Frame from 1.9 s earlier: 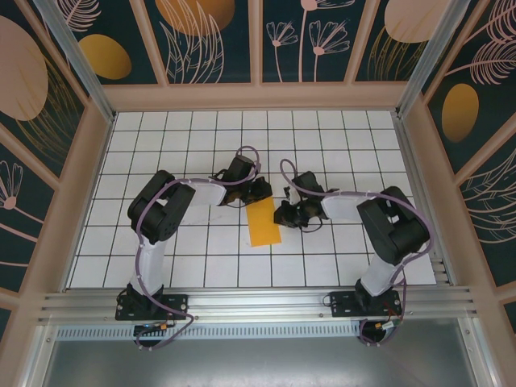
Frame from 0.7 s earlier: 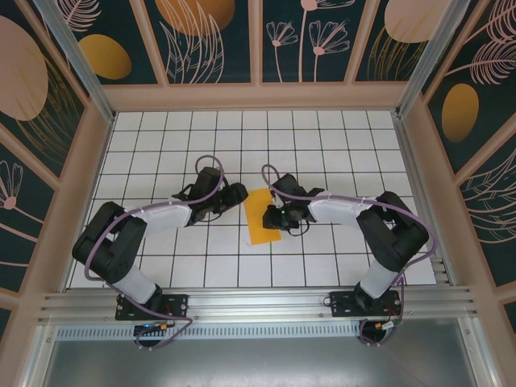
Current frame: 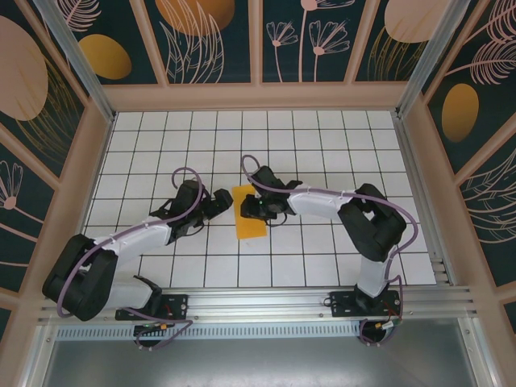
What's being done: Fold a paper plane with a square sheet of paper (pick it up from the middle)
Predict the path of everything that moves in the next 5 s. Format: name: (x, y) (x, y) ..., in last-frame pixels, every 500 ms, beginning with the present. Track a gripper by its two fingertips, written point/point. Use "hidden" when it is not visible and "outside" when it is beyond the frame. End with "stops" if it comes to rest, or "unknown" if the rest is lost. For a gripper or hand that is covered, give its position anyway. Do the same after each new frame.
robot's left gripper: (207, 212)/(228, 199) (213, 217)/(232, 206) (226, 229)/(243, 218) (235, 229)/(247, 220) (240, 227)/(248, 220) (240, 227)/(246, 222) (241, 226)/(247, 222) (248, 220)/(255, 215) (251, 215)/(257, 209) (251, 215)/(255, 211) (250, 217)/(254, 215)
robot's right gripper: (245, 213)/(251, 214) (253, 197)/(260, 198) (254, 196)/(261, 197) (254, 195)/(260, 197) (254, 195)/(260, 197) (253, 195)/(258, 196) (257, 211)/(260, 212) (256, 212)/(259, 213) (259, 210)/(263, 211) (263, 207)/(268, 209) (257, 206)/(264, 208)

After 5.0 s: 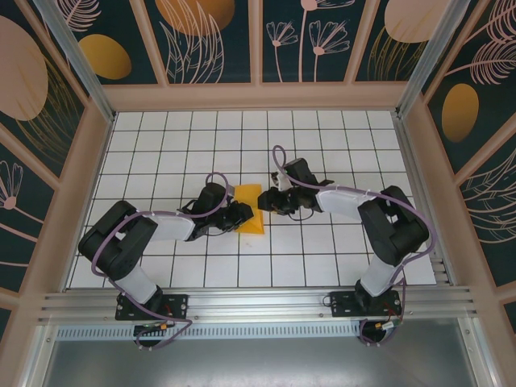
robot's right gripper: (257, 206)/(264, 208) (256, 210)/(260, 211) (259, 213)/(260, 213) (261, 212)/(262, 212) (261, 213)/(262, 213) (260, 213)/(262, 213) (260, 213)/(261, 213) (259, 212)/(262, 213) (262, 206)/(265, 207) (256, 223)/(258, 223) (260, 230)/(262, 231)

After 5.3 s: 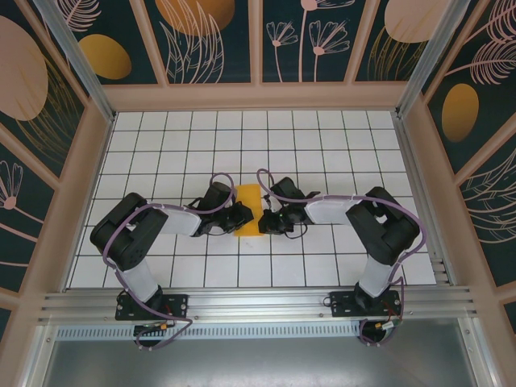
robot's left gripper: (251, 219)/(253, 218) (251, 219)/(253, 218) (251, 219)/(253, 218) (251, 219)/(253, 218) (248, 217)/(251, 215) (242, 212)/(245, 210) (232, 198)/(236, 196) (240, 199)/(243, 197) (255, 219)/(255, 219) (255, 223)/(256, 222) (251, 219)/(252, 219)

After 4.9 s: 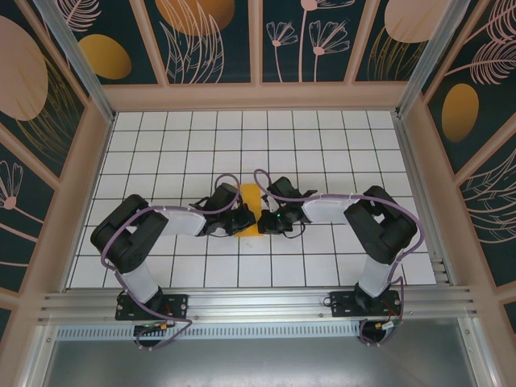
robot's left gripper: (253, 222)/(254, 221) (243, 212)/(244, 212) (243, 212)/(243, 211) (243, 212)/(243, 211) (243, 212)/(243, 211) (243, 212)/(243, 211) (243, 212)/(243, 211) (240, 209)/(244, 207) (230, 204)/(237, 199) (233, 215)/(239, 210) (237, 212)/(245, 205)
robot's right gripper: (261, 232)/(263, 232) (261, 232)/(263, 232) (255, 220)/(257, 220) (248, 216)/(250, 216) (249, 218)/(251, 218) (252, 224)/(254, 224) (258, 230)/(260, 230) (264, 222)/(269, 222) (253, 204)/(259, 204) (252, 211)/(256, 211) (257, 209)/(261, 209)

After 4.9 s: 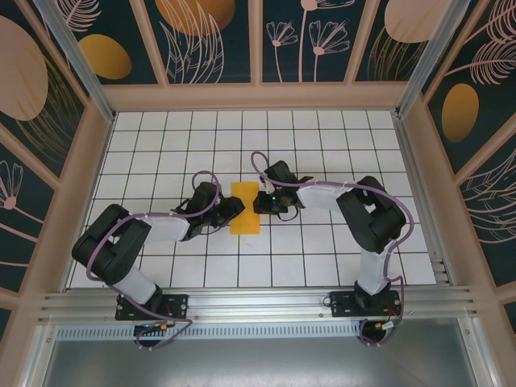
orange folded paper: (245, 208) (245, 208) (245, 208) (245, 207) (241, 202) (231, 191) (221, 181) (210, 189) (206, 196) (222, 195) (226, 198)
robot's left gripper: (236, 213)/(243, 207) (234, 212)/(245, 204) (234, 213)/(245, 203) (238, 210)/(248, 200) (241, 207)/(247, 202) (243, 205)/(244, 204) (223, 180)/(223, 180) (200, 185)/(200, 185) (218, 195)/(218, 195) (228, 200)/(232, 200) (232, 190)/(253, 189)
robot's right gripper: (256, 209)/(260, 210) (258, 209)/(262, 210) (259, 209)/(262, 210) (259, 210)/(262, 210) (259, 209)/(262, 210) (265, 190)/(274, 192) (284, 180)/(306, 184) (291, 183)/(313, 187) (298, 186)/(320, 193) (307, 184)/(328, 194) (302, 186)/(323, 195)

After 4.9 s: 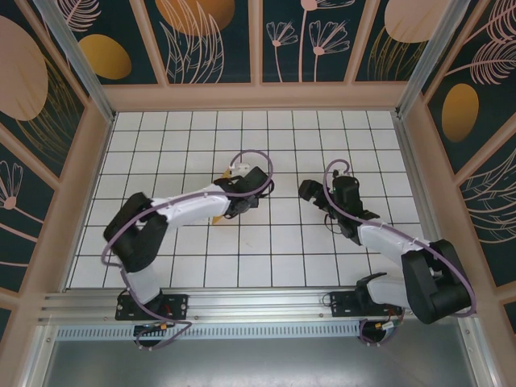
orange folded paper: (225, 197) (230, 201) (230, 201) (231, 202) (252, 214) stops
robot's left gripper: (231, 194)/(248, 194) (215, 190)/(241, 183) (191, 204)/(212, 191) (189, 209)/(208, 195) (209, 209)/(226, 198) (242, 203)/(250, 198) (242, 209)/(251, 204) stops
robot's right gripper: (304, 185)/(325, 195) (278, 189)/(297, 193) (234, 192)/(244, 193) (233, 195)/(243, 195) (253, 207)/(263, 205) (273, 199)/(291, 203) (273, 206)/(290, 213) (264, 221)/(280, 228) (261, 227)/(273, 233) (259, 229)/(267, 234) (268, 232)/(268, 232)

